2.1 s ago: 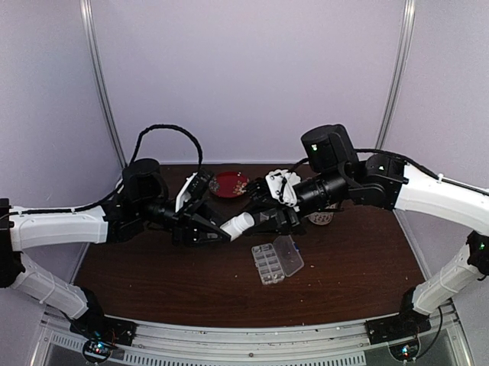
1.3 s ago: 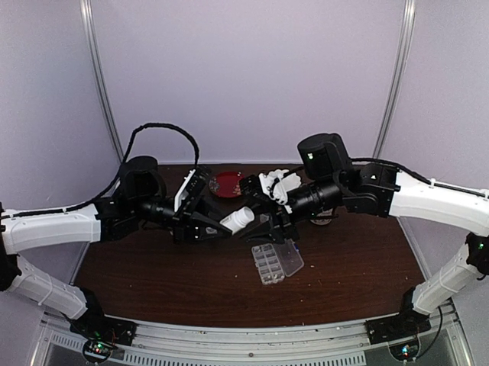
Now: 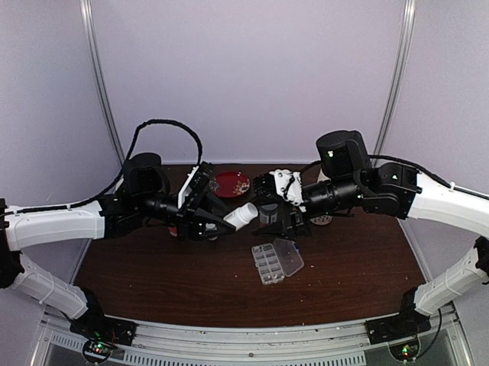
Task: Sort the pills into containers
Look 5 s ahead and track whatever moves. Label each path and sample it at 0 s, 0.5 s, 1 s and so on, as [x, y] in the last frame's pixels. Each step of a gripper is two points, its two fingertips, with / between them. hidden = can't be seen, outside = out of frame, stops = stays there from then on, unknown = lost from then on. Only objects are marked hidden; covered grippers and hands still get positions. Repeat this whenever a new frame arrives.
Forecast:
white pill bottle: [241, 217] [242, 221] [243, 222] [243, 223] [242, 223] [239, 209] [237, 188] [237, 180] [237, 183] [246, 204] [251, 224]
robot's left gripper: [238, 219]/[234, 229] [240, 222]/[236, 232] [240, 224]/[236, 233] [240, 226]/[236, 235] [240, 226]/[237, 235] [234, 207]/[234, 219] [232, 186]/[235, 201] [237, 164]/[240, 177] [229, 176]/[234, 188] [243, 198]/[244, 211] [247, 224]/[245, 235]
robot's right gripper: [252, 232]/[250, 204] [253, 232]/[250, 206] [254, 231]/[251, 206] [253, 229]/[251, 211] [250, 226]/[249, 213] [245, 210]/[247, 201] [245, 190]/[251, 190] [251, 166]/[255, 175] [275, 153]/[285, 176] [283, 197]/[292, 174] [273, 223]/[268, 189]

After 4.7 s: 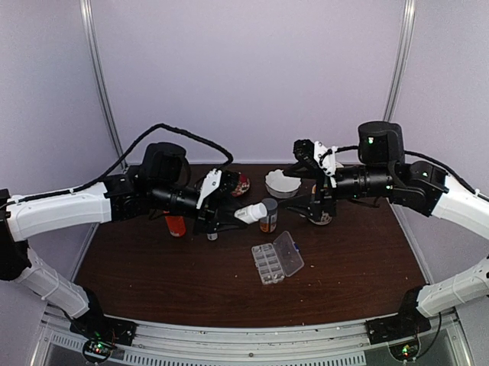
white pill bottle: [251, 213] [251, 225] [251, 226] [250, 226] [249, 226] [243, 205] [237, 184] [239, 197] [245, 222] [246, 228] [245, 227]
robot's left gripper: [247, 212]/[246, 225] [247, 225]/[245, 236] [247, 225]/[245, 236] [247, 225]/[244, 237] [246, 226]/[244, 237] [233, 196]/[234, 210] [232, 172]/[233, 183] [225, 172]/[228, 186] [248, 224]/[245, 237] [248, 227]/[245, 241] [247, 228]/[244, 241]
robot's right gripper: [280, 205]/[284, 174] [272, 230]/[266, 198] [264, 231]/[258, 205] [261, 230]/[257, 214] [258, 228]/[256, 216] [242, 200]/[248, 196] [242, 181]/[245, 188] [274, 144]/[281, 160] [267, 194]/[274, 168] [258, 227]/[259, 199] [249, 232]/[249, 209]

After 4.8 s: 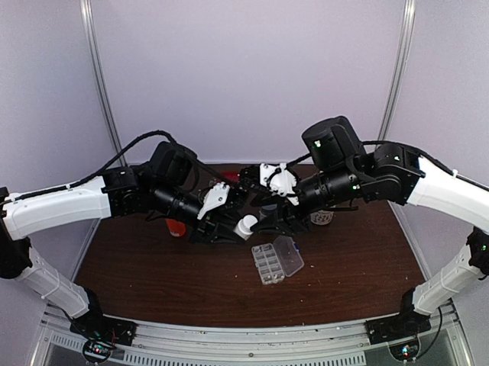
white pill bottle: [245, 227] [245, 225] [244, 222] [254, 217] [278, 205] [314, 217] [322, 238] stops
robot's left gripper: [247, 228]/[244, 241] [246, 227]/[244, 240] [246, 224]/[243, 237] [245, 217]/[244, 230] [230, 192]/[238, 229] [202, 185]/[225, 208] [185, 184]/[213, 197] [169, 190]/[198, 200] [148, 192]/[177, 198] [152, 200]/[179, 205] [161, 205]/[185, 209]
robot's right gripper: [252, 229]/[252, 205] [246, 229]/[246, 211] [245, 226]/[245, 213] [243, 216]/[246, 205] [262, 207]/[268, 198] [317, 224]/[324, 220] [321, 233]/[329, 232] [320, 235]/[332, 233] [312, 209]/[340, 204] [311, 198]/[340, 193] [305, 201]/[333, 194]

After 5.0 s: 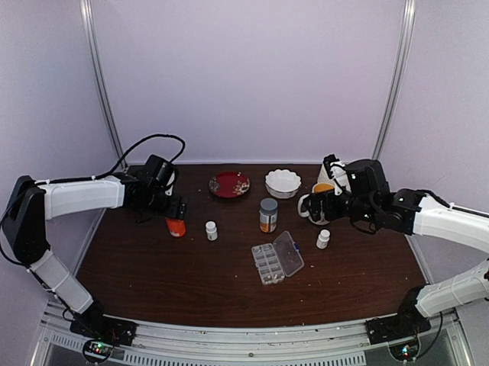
orange pill bottle: [175, 221] [174, 221] [171, 220] [187, 193] [212, 188] [215, 184] [215, 185] [217, 185] [218, 186] [221, 186] [229, 189]
orange bottle cap: hidden hidden hidden [175, 177] [193, 173] [195, 168] [194, 170] [195, 173] [197, 176] [199, 178] [206, 177]
robot's left gripper: [161, 205]/[185, 210] [160, 207]/[180, 211] [160, 207]/[175, 210] [168, 177]/[180, 178] [192, 170]/[196, 170] [194, 166]/[195, 165] [194, 169]/[195, 168] [194, 170]/[193, 169] [195, 172]/[196, 170] [196, 181]/[202, 162] [183, 151]/[181, 177]
robot's right gripper: [305, 201]/[333, 194] [292, 194]/[319, 187] [273, 200]/[299, 190] [251, 207]/[269, 191] [225, 213]/[240, 186] [220, 210]/[236, 184] [219, 203]/[230, 187] [219, 203]/[229, 186] [220, 206]/[231, 186] [228, 205]/[238, 183] [235, 206]/[245, 183]

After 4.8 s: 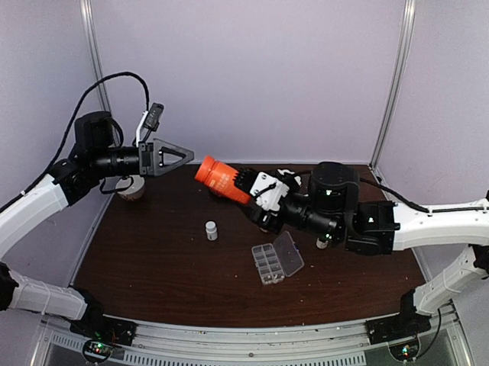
orange pill bottle: [226, 182] [235, 204] [237, 211] [234, 212] [233, 213] [237, 203] [249, 179] [264, 181] [284, 221] [291, 256] [292, 268]
orange bottle cap: [205, 169] [209, 194] [210, 203] [207, 204] [206, 205] [211, 195] [221, 162] [207, 164] [188, 192] [185, 227] [191, 246]
robot's left gripper: [190, 158]/[193, 156] [184, 160]/[176, 214] [212, 180]/[200, 224] [213, 184]/[202, 226] [212, 192]/[204, 220] [214, 192]/[207, 217] [222, 154]/[222, 168] [211, 159]/[218, 160] [180, 198]/[192, 204] [177, 227]/[190, 232] [187, 246]/[199, 251]
robot's right gripper: [234, 200]/[246, 177] [245, 221]/[249, 200] [250, 232]/[249, 212] [246, 230]/[246, 211] [244, 230]/[244, 211] [247, 227]/[248, 208] [258, 197]/[267, 174] [266, 202]/[278, 181] [291, 239]/[302, 222] [293, 275]/[303, 262] [295, 286]/[306, 276]

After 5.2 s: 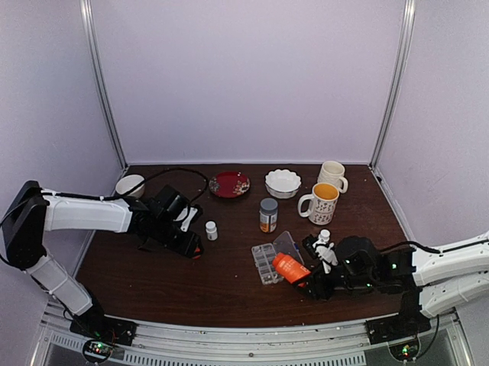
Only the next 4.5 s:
orange bottle cap: [194, 250] [192, 254] [192, 251] [190, 253] [188, 256] [186, 258] stops
robot's left gripper: [189, 246]/[201, 251] [186, 249]/[198, 253] [186, 246]/[198, 250] [183, 247]/[196, 252] [181, 249]/[199, 257] [190, 232]/[211, 242] [215, 225]/[234, 235] [244, 232]/[256, 239] [249, 239]/[260, 245] [250, 242]/[261, 248]

